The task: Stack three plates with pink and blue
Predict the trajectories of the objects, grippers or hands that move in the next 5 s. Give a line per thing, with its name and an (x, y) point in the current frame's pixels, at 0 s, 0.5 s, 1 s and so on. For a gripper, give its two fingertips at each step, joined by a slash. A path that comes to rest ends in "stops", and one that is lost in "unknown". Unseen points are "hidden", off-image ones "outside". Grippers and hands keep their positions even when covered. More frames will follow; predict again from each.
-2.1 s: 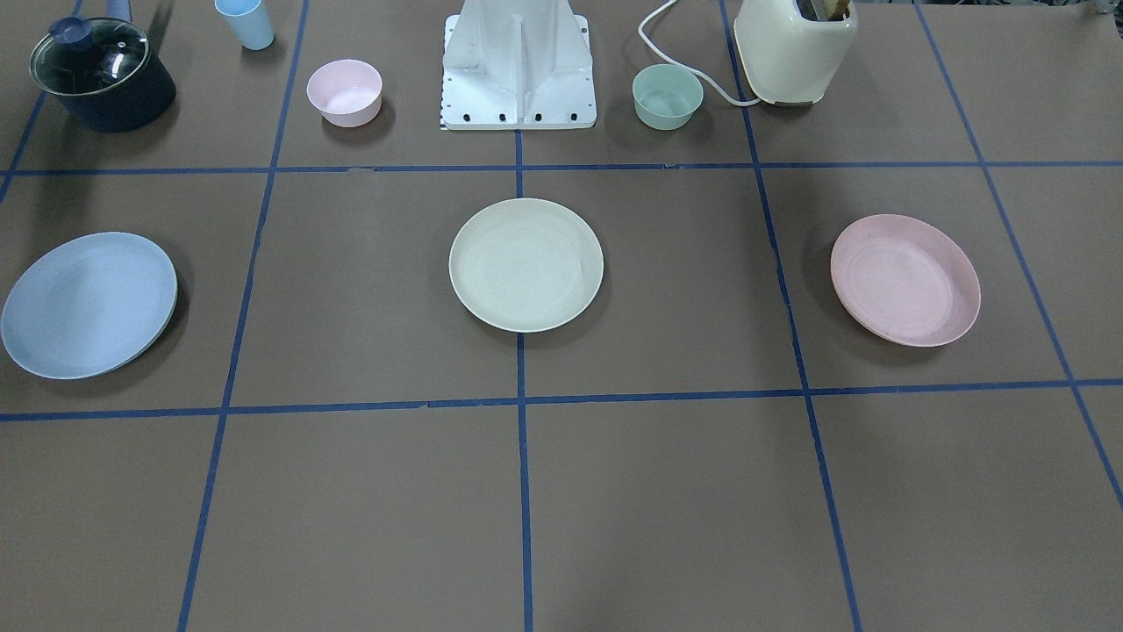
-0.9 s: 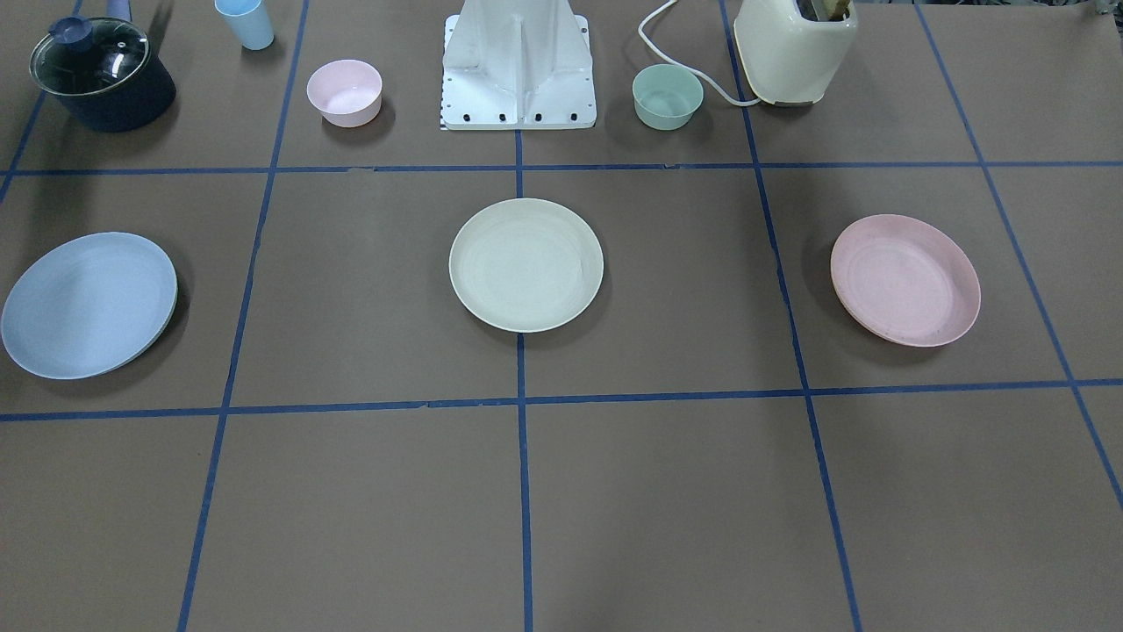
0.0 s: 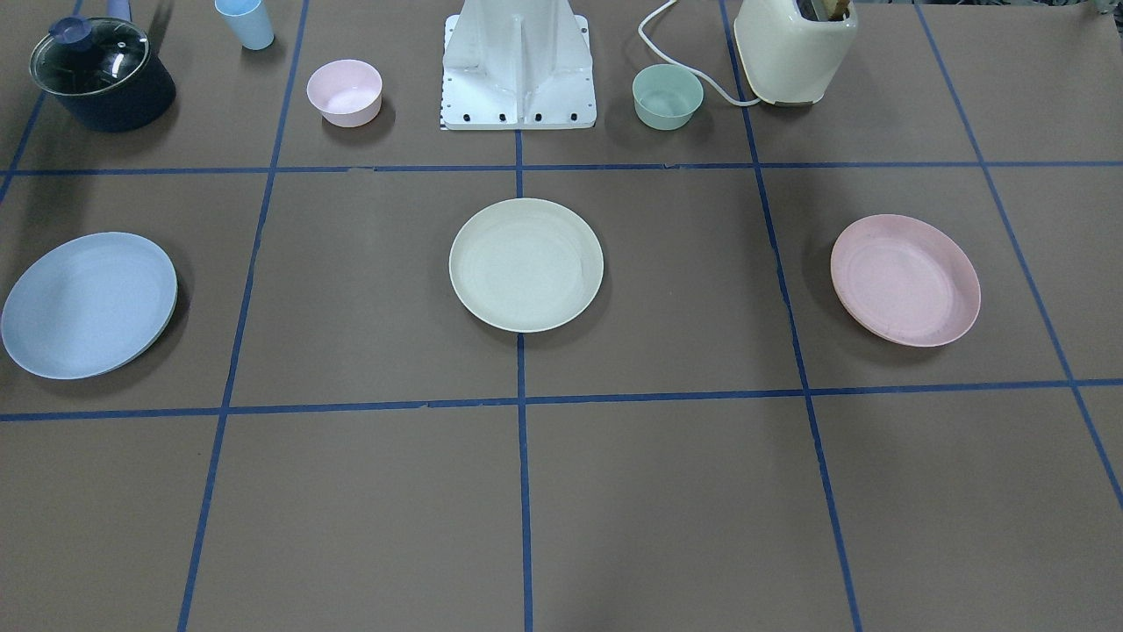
robot's left gripper: outside outside outside outside outside outside/(1113, 244) (1060, 277)/(999, 257) (1039, 285)/(982, 266) (1008, 287)/(957, 270) (987, 288)/(941, 273) (959, 286)/(950, 283)

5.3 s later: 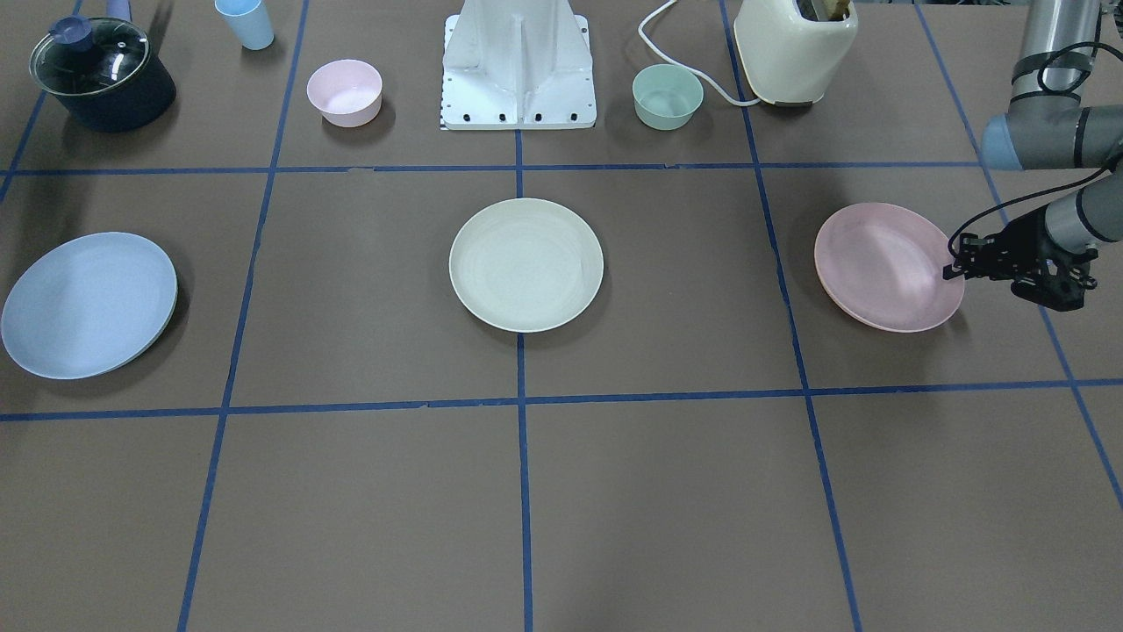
pink plate: (890, 267) (803, 264) (716, 261) (629, 258) (571, 249) (526, 241) (523, 242) (521, 247) (520, 252) (519, 257) (519, 263)
robot's left gripper: (946, 278)/(940, 276) (908, 264)/(905, 263) (845, 262)/(842, 261) (710, 254)/(707, 253) (628, 241)/(625, 241) (593, 234)/(590, 234) (592, 237)/(589, 237) (588, 243)/(585, 243) (587, 245)/(583, 245) (590, 248)/(580, 247) (595, 243)/(568, 237)

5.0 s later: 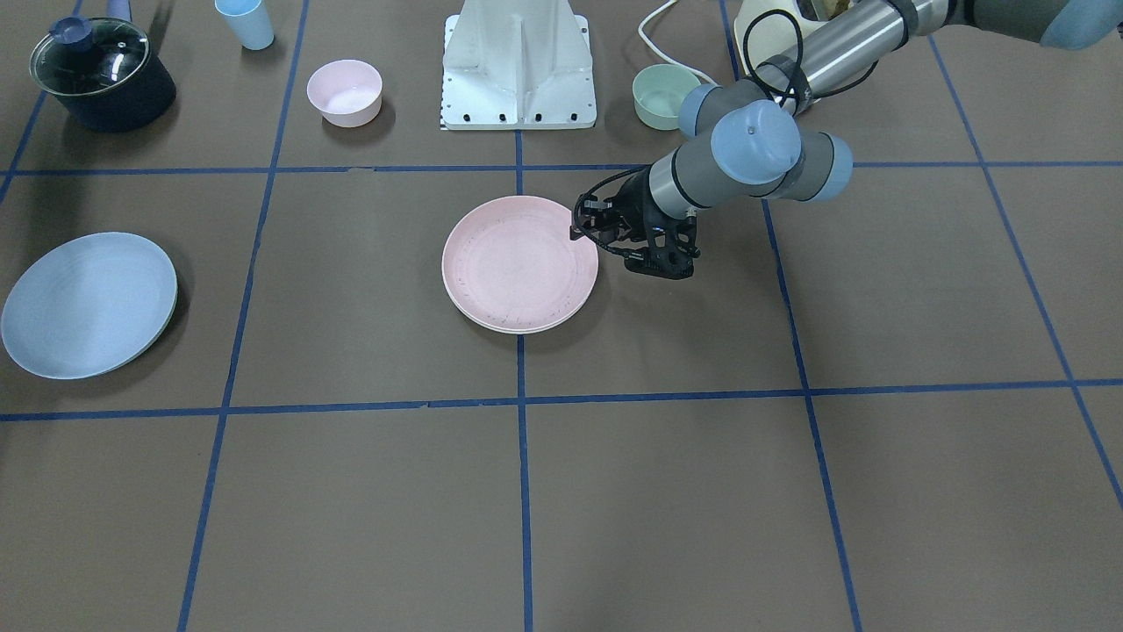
blue plate: (90, 305) (90, 305) (90, 305) (90, 305) (90, 305) (95, 302) (103, 298) (166, 306) (250, 317) (399, 294) (540, 272)
robot's left gripper: (594, 243)/(567, 237) (616, 250)/(589, 243) (629, 258)/(601, 252) (629, 258)/(602, 252) (629, 258)/(602, 253) (630, 259)/(602, 253) (634, 256)/(606, 250) (636, 251)/(609, 244) (671, 249)/(645, 243) (728, 264)/(703, 257) (764, 268)/(739, 260)
robot's right gripper: outside (0, 276)/outside (14, 283)/outside (20, 284)/outside (27, 284)/outside (25, 288)/outside (16, 291)/(8, 292) (38, 290)/(34, 290) (154, 299)/(151, 299) (375, 279)/(373, 279) (462, 245)/(459, 244)

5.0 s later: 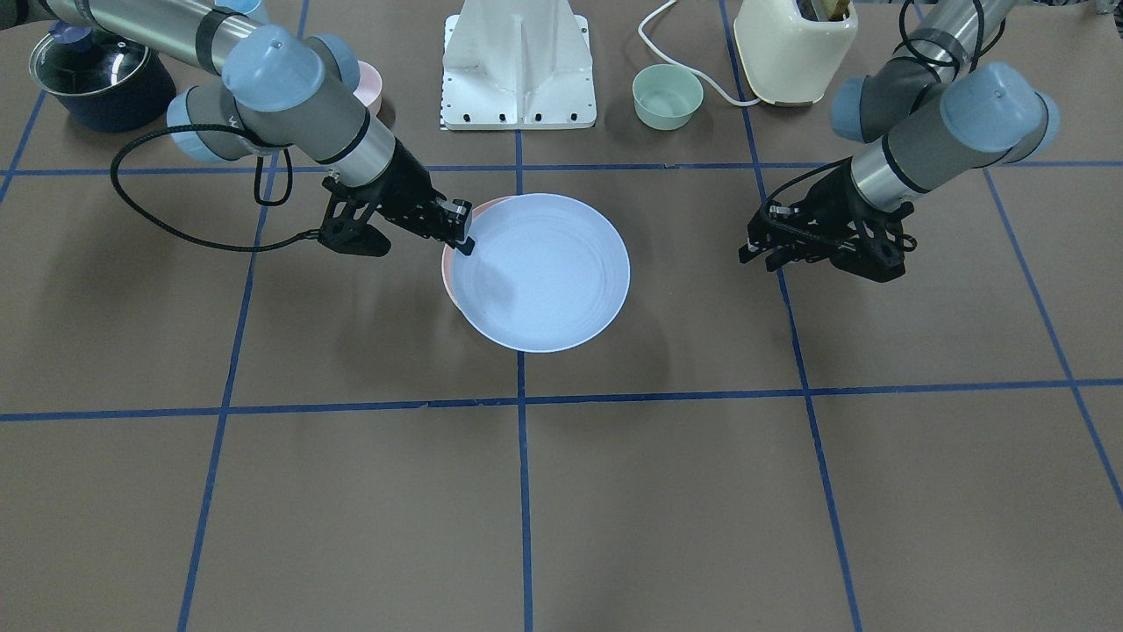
blue plate: (540, 272) (533, 267) (527, 262) stops
robot's left gripper: (763, 268)/(738, 260) (765, 268)/(740, 259) (765, 267)/(740, 259) (765, 267)/(740, 259) (765, 267)/(740, 259) (765, 267)/(740, 259) (765, 267)/(740, 259) (780, 271)/(755, 262) (871, 291)/(845, 280) (1027, 306)/(995, 295) outside/(1099, 304)
robot's right gripper: (462, 245)/(459, 245) (458, 238)/(455, 238) (450, 235)/(447, 235) (448, 230)/(445, 229) (443, 224)/(440, 224) (446, 221)/(444, 221) (459, 221)/(429, 218) (437, 227)/(389, 221) (315, 268)/(265, 261) (150, 287)/(90, 288) outside

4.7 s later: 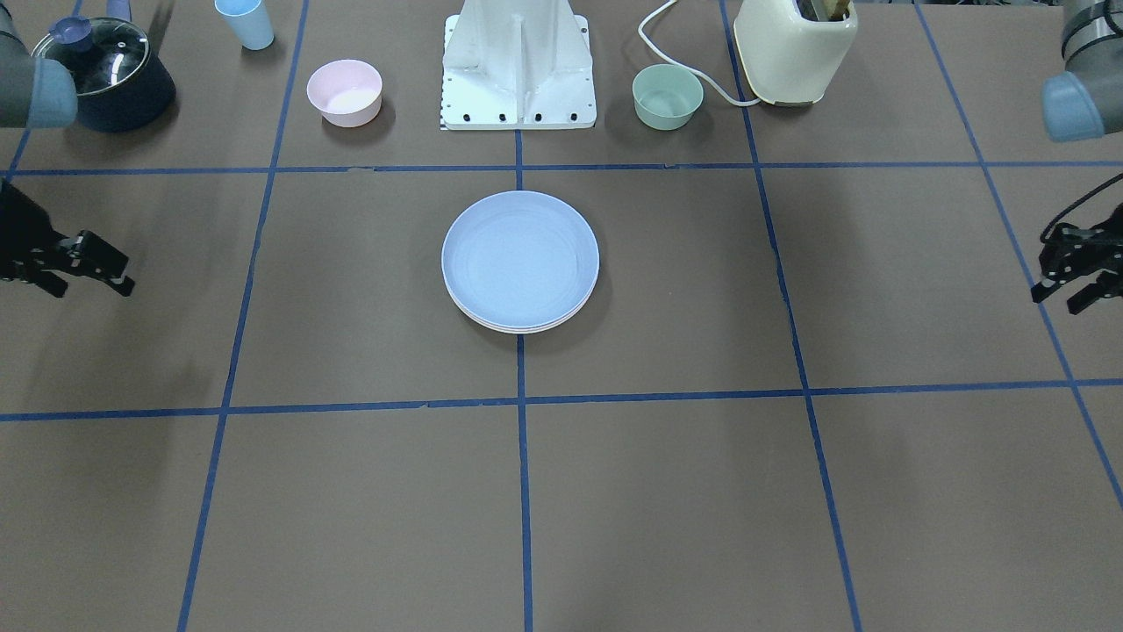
robot's left gripper: (1079, 311)/(1045, 300) outside/(1121, 304) outside outside outside outside outside outside outside outside outside
robot's right gripper: (92, 290)/(25, 292) outside outside outside outside outside outside outside outside stops

